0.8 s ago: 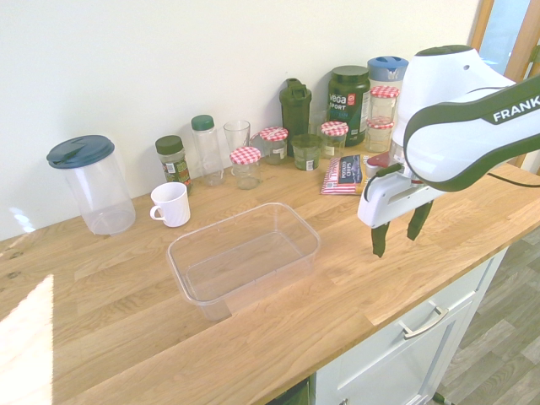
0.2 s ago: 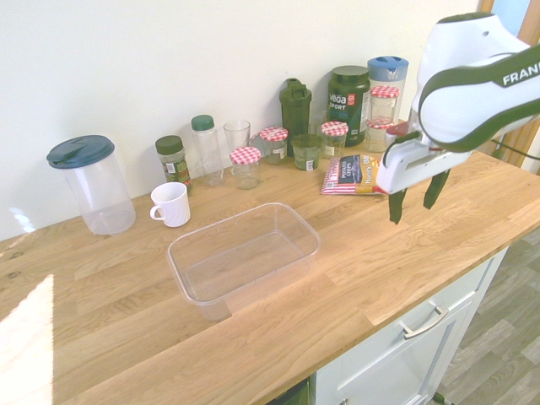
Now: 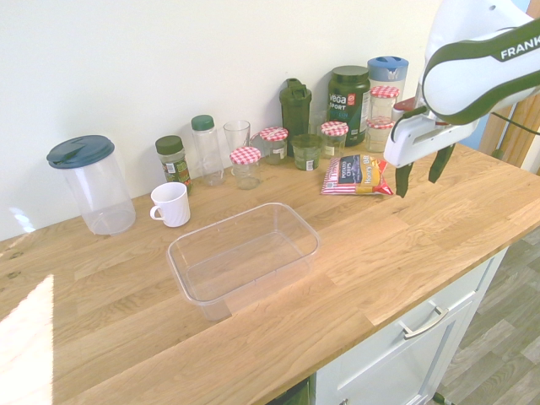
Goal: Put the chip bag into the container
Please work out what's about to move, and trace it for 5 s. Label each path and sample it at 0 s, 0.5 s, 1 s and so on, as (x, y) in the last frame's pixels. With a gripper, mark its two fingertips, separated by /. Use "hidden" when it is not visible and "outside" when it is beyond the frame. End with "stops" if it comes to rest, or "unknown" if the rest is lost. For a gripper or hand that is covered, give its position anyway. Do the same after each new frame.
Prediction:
red and yellow chip bag: (356, 176) (356, 176) (356, 176) (356, 176) (357, 177) (359, 178) (363, 176) (360, 175) (340, 187) (310, 213) (280, 238)
robot gripper: (402, 197)/(432, 181) (374, 158)/(399, 143) (358, 163)/(379, 149) (350, 168)/(370, 153) (346, 172)/(364, 158) (348, 175)/(360, 163) (354, 176)/(361, 166) (350, 175)/(356, 165) (326, 184)/(333, 175) (294, 209)/(301, 200) (262, 235)/(269, 225)

